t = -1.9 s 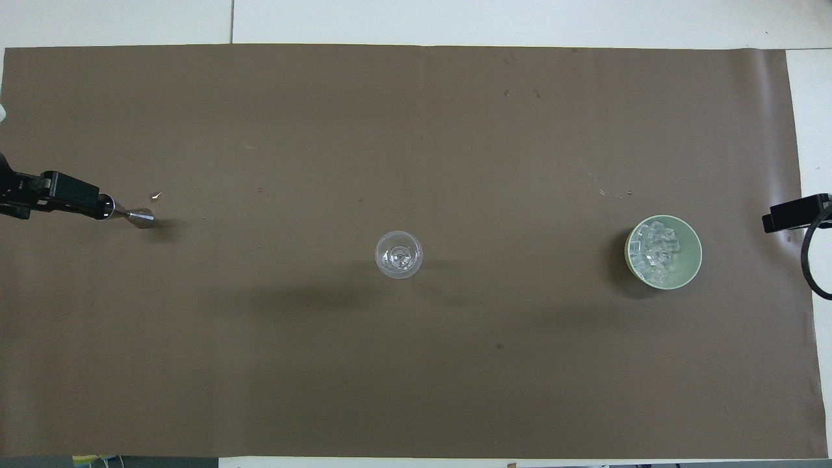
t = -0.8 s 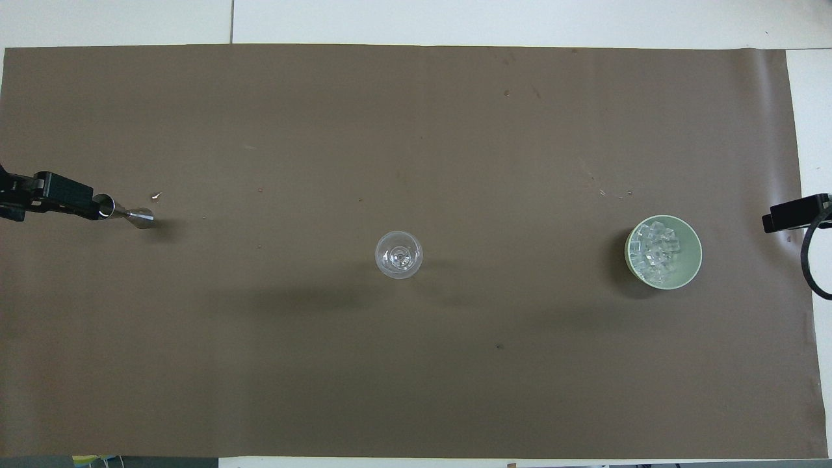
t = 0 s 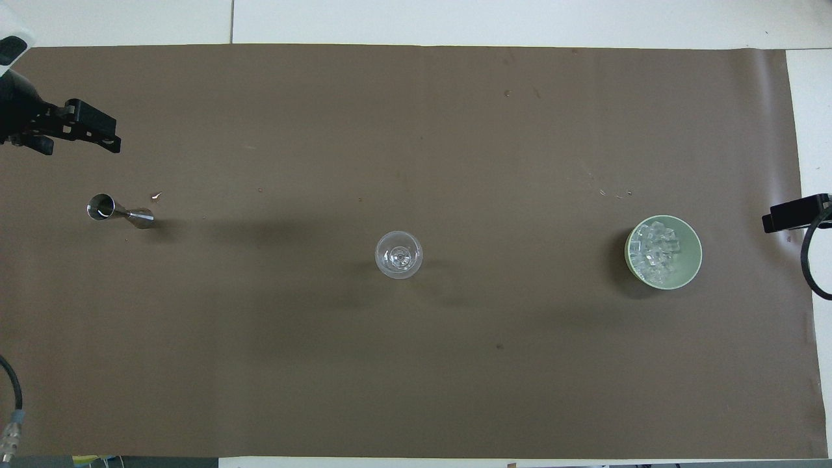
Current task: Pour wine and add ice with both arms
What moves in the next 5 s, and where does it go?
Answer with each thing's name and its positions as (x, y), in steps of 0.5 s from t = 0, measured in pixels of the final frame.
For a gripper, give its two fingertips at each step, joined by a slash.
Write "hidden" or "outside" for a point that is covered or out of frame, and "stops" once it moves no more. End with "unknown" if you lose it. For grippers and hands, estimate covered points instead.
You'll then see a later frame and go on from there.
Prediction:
robot's left gripper: (113, 145)/(50, 148) (103, 140)/(44, 146) (89, 191)/(34, 207) (84, 178)/(43, 217) (51, 164)/(39, 217) (35, 179)/(40, 227) (71, 210)/(85, 254) (93, 215)/(116, 254) (106, 198)/(135, 232) (109, 199)/(137, 233) (114, 196)/(142, 228)

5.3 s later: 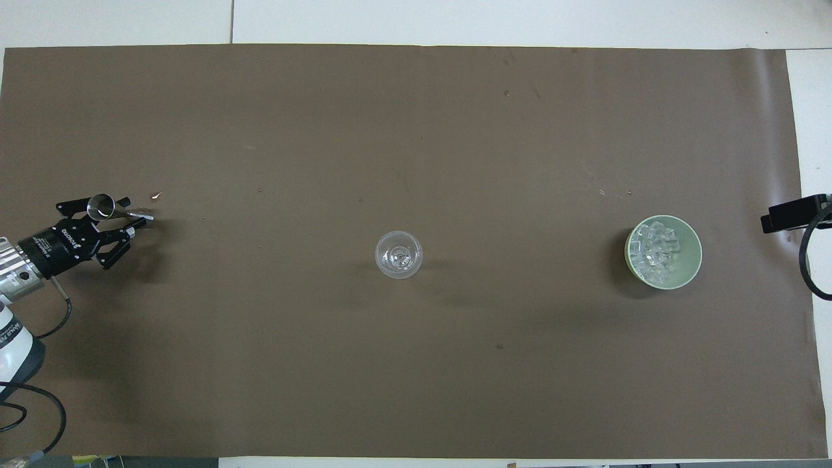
steel jigger: (121, 212) (115, 213) (111, 208) (124, 198) (160, 181) (223, 178) (284, 196) (344, 217) (353, 228) (367, 233) (372, 235)
robot's left gripper: (125, 199)/(143, 219) (123, 205)/(130, 213) (112, 200)/(119, 208) (137, 189)/(144, 199) (169, 172)/(176, 183) (230, 167)/(237, 178) (312, 187)/(319, 199) (346, 204)/(352, 216) (353, 210)/(357, 223) (361, 211)/(364, 224) (369, 216)/(370, 228)

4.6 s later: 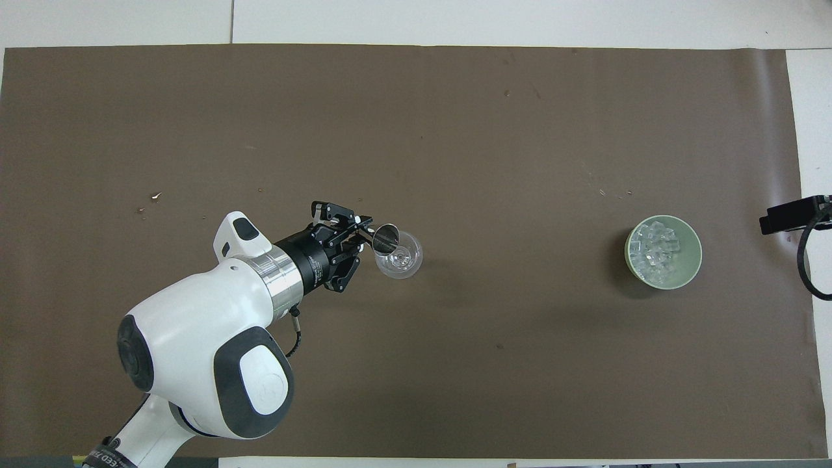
steel jigger: (370, 234) (372, 235) (371, 234) (369, 231) (361, 222) (358, 218) (361, 224) (361, 219) (360, 215) stops
robot's left gripper: (366, 215)/(368, 227) (369, 216)/(369, 228) (369, 215)/(368, 227) (368, 214)/(366, 225) (361, 206)/(358, 217) (360, 198)/(357, 209) (366, 210)/(361, 220) (366, 206)/(360, 216) (366, 201)/(360, 211) (367, 197)/(360, 206) (367, 195)/(359, 204)
robot's right gripper: outside/(768, 225) outside/(768, 225) outside/(768, 225) outside/(768, 225) outside/(768, 225) (813, 217)/(747, 223) (745, 229)/(690, 239) (700, 226)/(653, 235) (687, 232)/(641, 243) (678, 237)/(634, 248) (679, 239)/(635, 251)

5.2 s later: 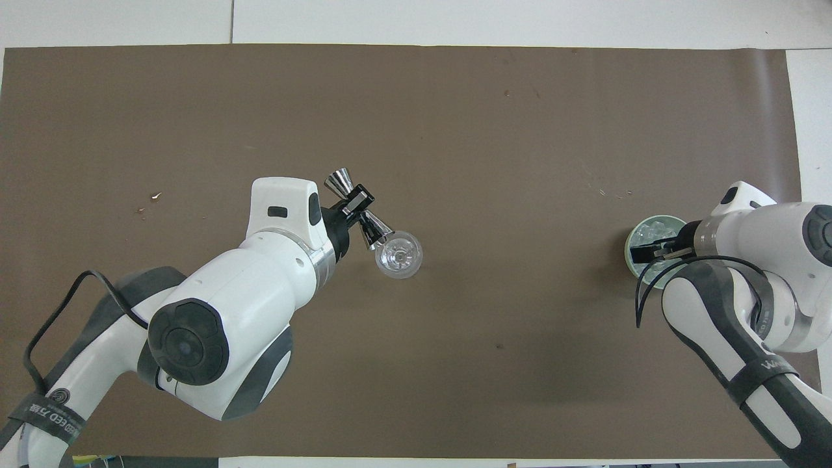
steel jigger: (359, 208) (360, 206) (361, 205) (357, 203) (335, 198) (240, 164) (138, 149) (95, 162) (109, 179) (123, 193) (125, 204)
robot's left gripper: (365, 194)/(357, 203) (367, 192)/(358, 200) (369, 192)/(360, 200) (362, 190)/(354, 200) (340, 186)/(337, 199) (249, 159)/(251, 173) (141, 143)/(147, 155) (105, 156)/(114, 165) (114, 171)/(124, 177) (131, 188)/(141, 193) (131, 194)/(141, 199)
robot's right gripper: (678, 240)/(634, 251) (677, 241)/(634, 252) (678, 242)/(635, 255) (677, 242)/(635, 256) (677, 246)/(636, 259) (674, 247)/(639, 258) (670, 247)/(642, 256) (667, 248)/(644, 256) stops

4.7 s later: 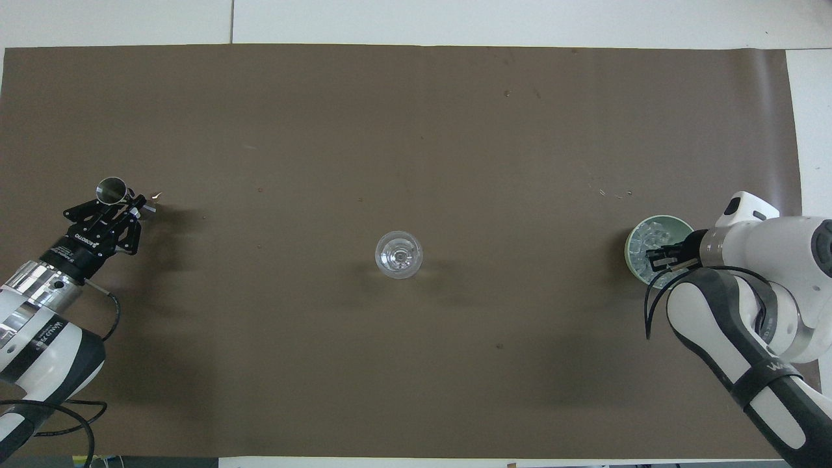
clear ice cube: (653, 261) (658, 255) (665, 244) (614, 225) (499, 236) hidden hidden hidden hidden hidden (399, 256)
robot's left gripper: (129, 191)/(139, 196) (133, 199)/(143, 204) (125, 200)/(147, 212) (101, 221)/(137, 252) (74, 229)/(97, 273) (20, 206)/(18, 258) (56, 150)/(20, 195) (140, 152)/(83, 183) (120, 188)/(55, 204) (113, 215)/(46, 223) (122, 220)/(55, 226)
robot's right gripper: (661, 250)/(649, 254) (666, 246)/(653, 250) (673, 231)/(661, 235) (624, 210)/(608, 213) (513, 210)/(494, 212) (423, 246)/(405, 246) (402, 234)/(385, 235) (402, 241)/(385, 242) (404, 241)/(385, 242) (415, 243)/(388, 244) (498, 214)/(450, 215)

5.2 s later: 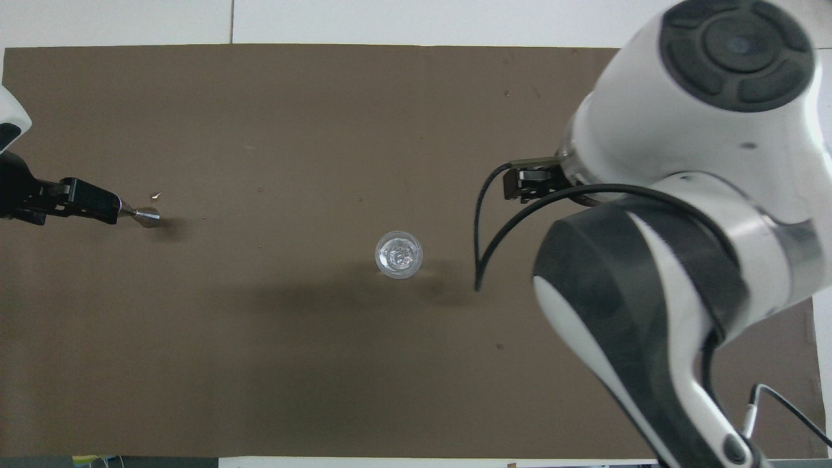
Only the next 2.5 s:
robot's right gripper: (600, 191)/(529, 193) (747, 195)/(670, 195) (805, 206)/(729, 209) outside/(757, 206) (827, 208)/(752, 211) (828, 201)/(753, 203)

